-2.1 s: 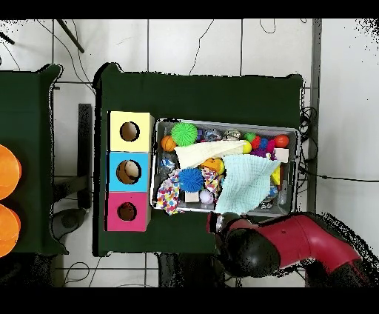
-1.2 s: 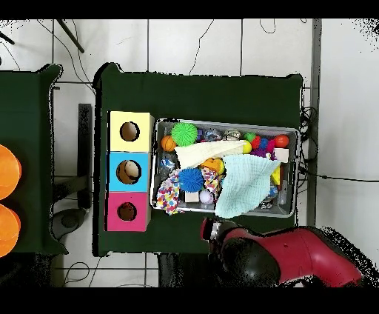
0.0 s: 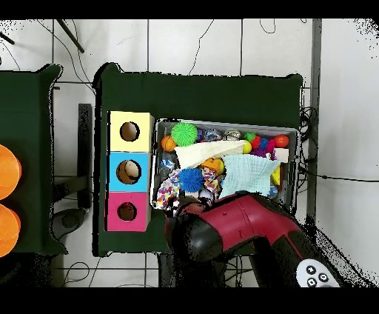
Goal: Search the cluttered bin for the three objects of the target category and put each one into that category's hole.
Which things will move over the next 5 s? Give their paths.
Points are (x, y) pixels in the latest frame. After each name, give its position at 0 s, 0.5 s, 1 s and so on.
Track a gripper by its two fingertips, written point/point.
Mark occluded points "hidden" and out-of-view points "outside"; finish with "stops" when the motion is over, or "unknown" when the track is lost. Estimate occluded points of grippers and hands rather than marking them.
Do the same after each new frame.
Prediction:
light blue cloth: (244, 181) (244, 181) (244, 181) (244, 181) (244, 181) (244, 181) (244, 181) (246, 183) (250, 181) (252, 178) (251, 176)
purple spiky ball: (261, 156) (261, 156) hidden hidden hidden (261, 156) (261, 156) (261, 156) (262, 150) (262, 147) (262, 147)
gripper: (181, 196)/(195, 196) (178, 174)/(192, 174) (182, 158)/(195, 159) (185, 151)/(198, 152) (200, 153)/(212, 155) (223, 159)/(235, 162) (246, 172)/(256, 175) (256, 181)/(266, 185) (256, 165)/(265, 169) (256, 152)/(264, 156) (258, 152)/(258, 152)

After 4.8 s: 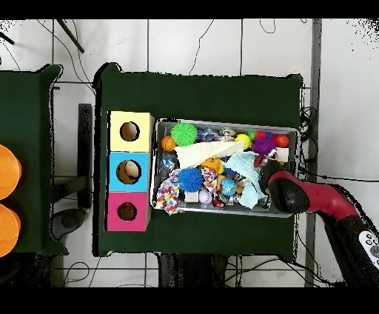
light blue cloth: (252, 177) (250, 175) (246, 175) (241, 175) (235, 175) (222, 175) (204, 175) (189, 176) (185, 178) stops
purple spiky ball: (263, 146) (262, 147) (259, 147) (257, 149) stops
gripper: (259, 153)/(260, 153) (254, 152)/(254, 152) (242, 156)/(242, 156) (239, 153)/(239, 153) (237, 153)/(237, 153) (225, 163)/(225, 163) (210, 174)/(210, 174) (190, 179)/(190, 179) (182, 185)/(182, 185) (183, 186)/(193, 190) (184, 184)/(196, 190)

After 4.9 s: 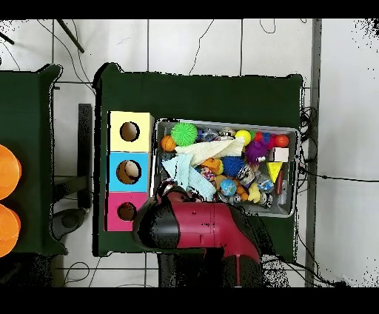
gripper: (184, 185)/(196, 191) (191, 183)/(203, 190) (217, 184)/(228, 192) (222, 183)/(232, 191) (231, 180)/(241, 187) (232, 183)/(241, 190) (234, 184)/(243, 190) (235, 183)/(244, 187) (237, 181)/(239, 183) (240, 183)/(240, 183) (241, 187)/(241, 187)

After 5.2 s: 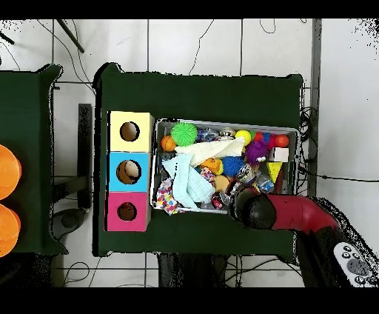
gripper: (241, 187)/(241, 187) (242, 173)/(242, 173) (243, 163)/(243, 163) (235, 164)/(235, 164) (226, 171)/(226, 171) (217, 172)/(224, 175) (215, 168)/(226, 172) (227, 156)/(237, 161) (240, 155)/(251, 161) (261, 161)/(271, 167) (273, 162)/(282, 169)

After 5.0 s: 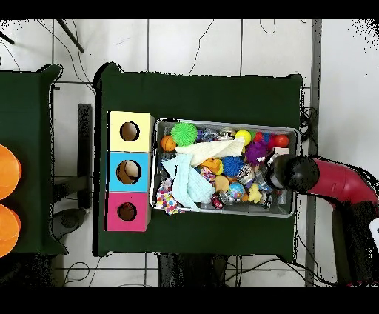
gripper: (271, 161)/(280, 168) (273, 163)/(282, 170) (268, 162)/(276, 169) (260, 159)/(269, 165) (256, 159)/(264, 166) (258, 157)/(264, 161) (259, 158)/(259, 158) (265, 162)/(265, 162) (271, 164)/(271, 164) (264, 159)/(274, 166) (259, 158)/(269, 165)

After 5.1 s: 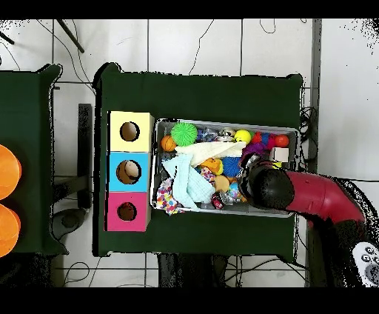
orange plush toy: (212, 165) (212, 165) (212, 165) (209, 160) (207, 154) (207, 157) (209, 161) (211, 165) stops
gripper: (252, 158)/(263, 166) (226, 161)/(236, 167) (201, 161)/(211, 167) (193, 157)/(202, 162) (193, 157)/(202, 161) (194, 158)/(202, 162) (208, 171)/(213, 175) (234, 181)/(234, 181) (234, 184)/(234, 184) (224, 182)/(233, 189) (210, 180)/(220, 186)

